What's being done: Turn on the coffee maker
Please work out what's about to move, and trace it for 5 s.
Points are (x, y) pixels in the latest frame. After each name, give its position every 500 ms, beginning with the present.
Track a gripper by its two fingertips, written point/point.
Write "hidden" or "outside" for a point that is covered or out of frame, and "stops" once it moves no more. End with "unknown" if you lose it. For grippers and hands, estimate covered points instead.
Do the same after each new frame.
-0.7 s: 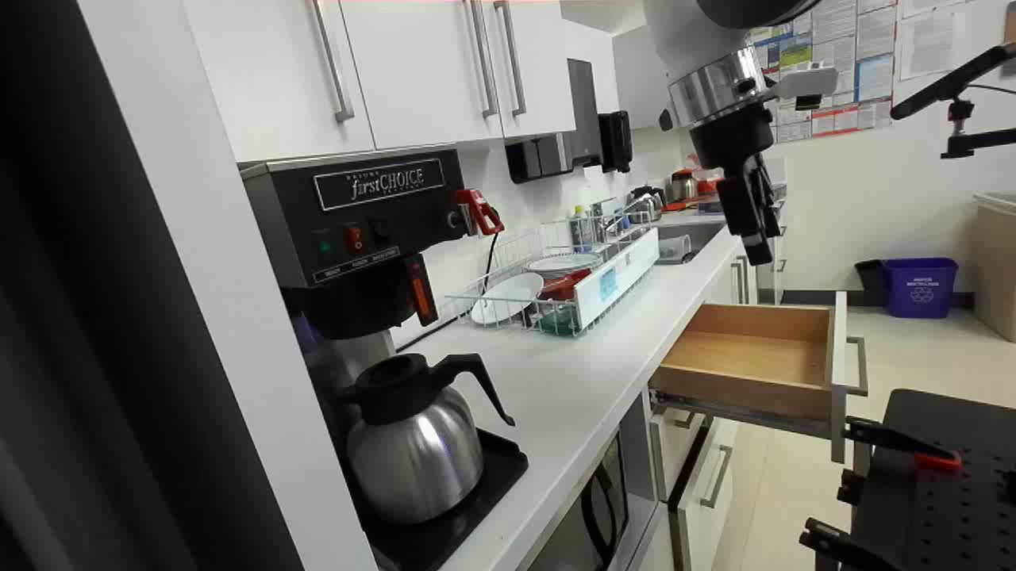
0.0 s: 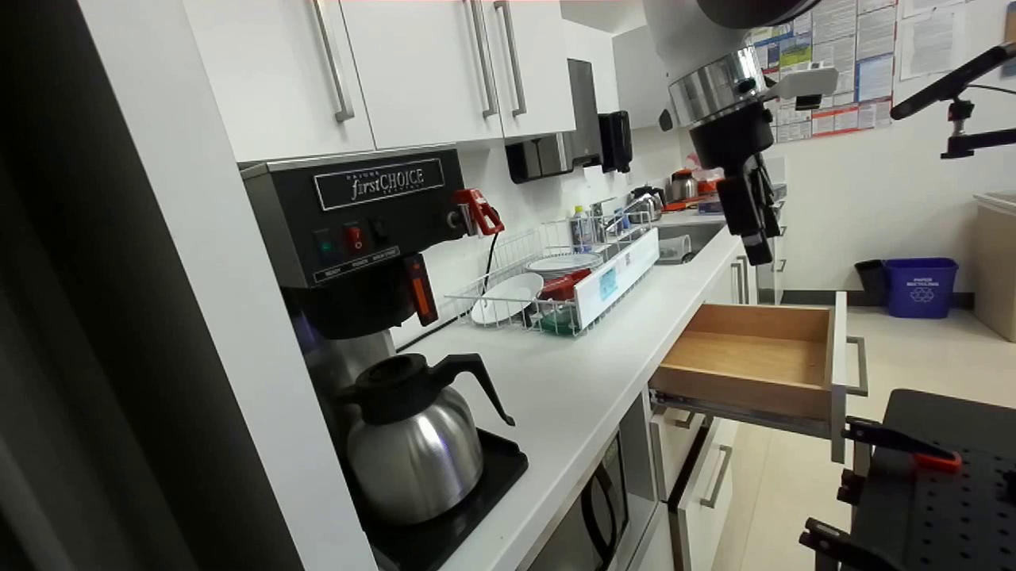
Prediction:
gripper: (771, 238)/(764, 262) (723, 228)/(710, 245) (654, 184)/(633, 187) (641, 189)/(621, 194) (613, 173)/(584, 181) (549, 177)/(513, 193) (435, 213)/(425, 218) (372, 228)/(371, 228) stops

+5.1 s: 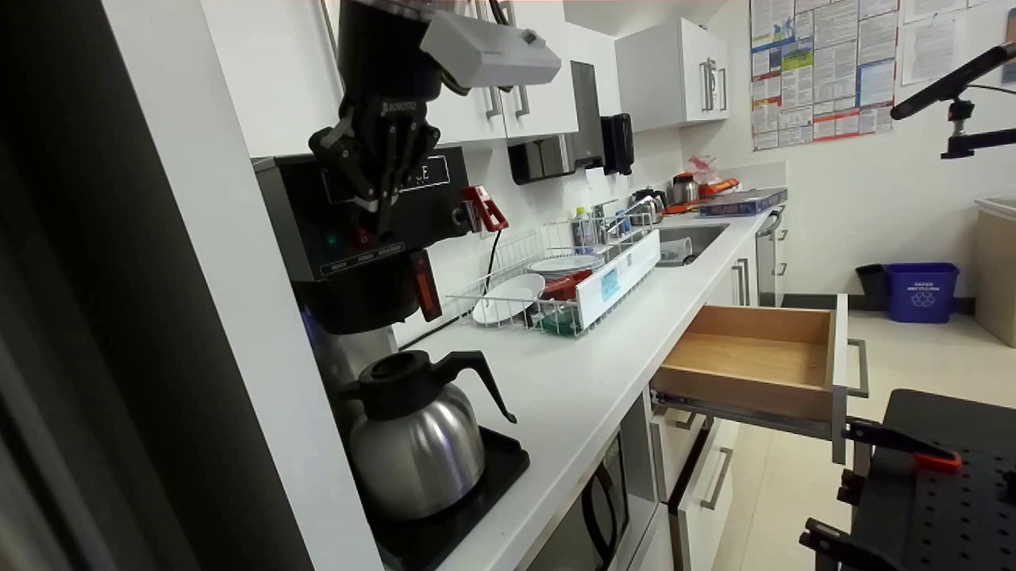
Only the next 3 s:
gripper: (373, 230)/(372, 231) (376, 235)/(375, 235) (376, 234)/(375, 235) (368, 230)/(367, 230) (356, 220)/(355, 221) (403, 166)/(402, 167) (467, 90)/(466, 90)

